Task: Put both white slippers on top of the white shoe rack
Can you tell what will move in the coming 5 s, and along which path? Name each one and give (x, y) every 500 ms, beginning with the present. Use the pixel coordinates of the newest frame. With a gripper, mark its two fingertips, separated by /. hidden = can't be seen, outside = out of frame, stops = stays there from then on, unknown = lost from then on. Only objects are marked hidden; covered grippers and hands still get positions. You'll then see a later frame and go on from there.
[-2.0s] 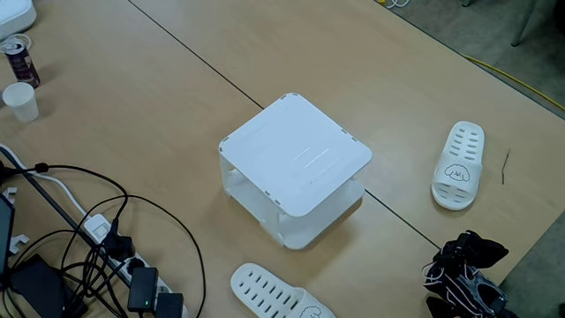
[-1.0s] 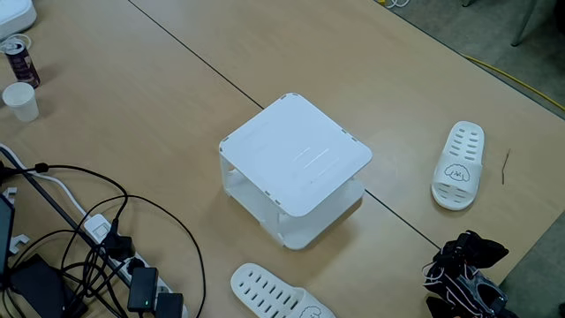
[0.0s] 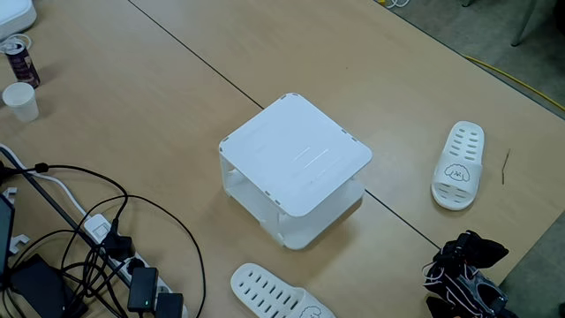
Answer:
gripper: (503, 244)/(503, 243) (484, 205)/(483, 204) (443, 166)/(442, 166) (375, 196)/(375, 196) (355, 250)/(354, 251) (347, 288)/(347, 288) (339, 316)/(339, 316) outside outside outside outside

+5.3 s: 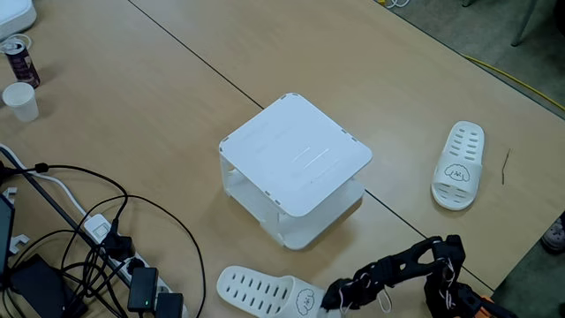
white slipper: (281, 298) (283, 301) (283, 301) (283, 301) (283, 301) (283, 301) (283, 301) (283, 301) (282, 299) (282, 292) (281, 276)
gripper: (323, 306)/(323, 306) (333, 299)/(333, 299) (330, 304)/(335, 307) (321, 300)/(326, 304) (327, 302)/(333, 307) (323, 289)/(327, 295) (317, 297)/(322, 303) (309, 302)/(314, 308) (308, 300)/(309, 301) (309, 287)/(309, 288) (316, 271)/(316, 272)

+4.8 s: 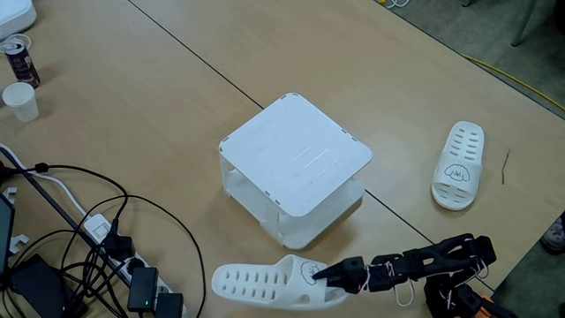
white slipper: (282, 284) (279, 264) (281, 205) (280, 182) (281, 168) (283, 159) (280, 160) (276, 162) (275, 164) stops
gripper: (313, 277)/(313, 278) (314, 256)/(314, 257) (319, 195)/(319, 196) (312, 182)/(311, 183) (308, 169)/(308, 170) (307, 161)/(307, 163) (300, 164)/(300, 165) (297, 168)/(297, 169) stops

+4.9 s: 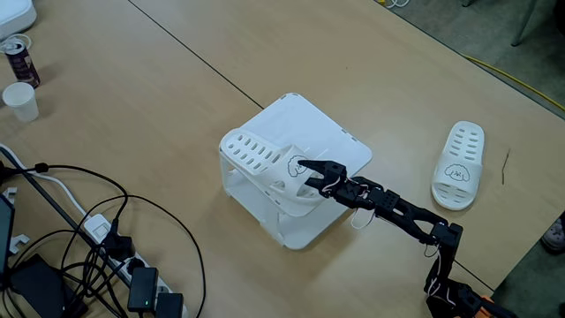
gripper: (298, 164)/(297, 173) (303, 173)/(303, 182) (312, 173)/(311, 182) (336, 155)/(336, 156) (334, 168)/(334, 169) (327, 175)/(327, 176) (335, 167)/(335, 167) (442, 141)/(441, 142) (455, 179)/(452, 184) (453, 184)/(449, 192) (451, 190)/(446, 198)

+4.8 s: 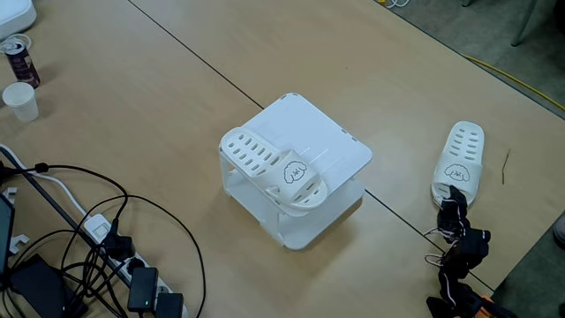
white slipper: (458, 166) (458, 166) (458, 166) (459, 165) (460, 164) (461, 163) (430, 139) (400, 114) (366, 110) (343, 118) (321, 127)
gripper: (452, 188)/(447, 196) (459, 181)/(455, 188) (467, 176)/(462, 183) (459, 177)/(454, 184) (459, 171)/(454, 178) (462, 169)/(461, 170) (452, 143)/(451, 144) (417, 114)/(416, 115) (374, 121)/(373, 122) (349, 124)/(348, 125) (339, 132)/(339, 133)

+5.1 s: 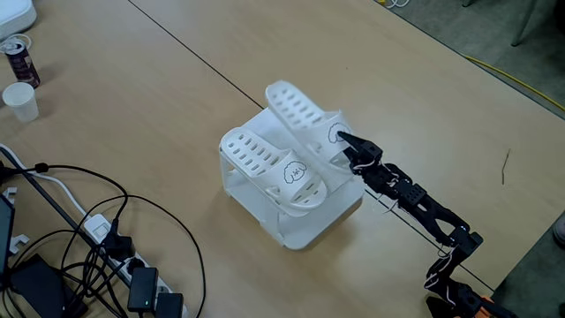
white slipper: (316, 129) (317, 141) (315, 142) (317, 140) (318, 138) (314, 139) stops
gripper: (338, 134)/(338, 135) (337, 143)/(337, 144) (335, 145)/(335, 147) (340, 141)/(340, 142) (340, 141)/(339, 142) (336, 141)/(335, 142) (334, 142)/(334, 143) (333, 141)/(333, 142) (333, 140)/(331, 148) (343, 148)/(341, 156) (358, 152)/(355, 159)

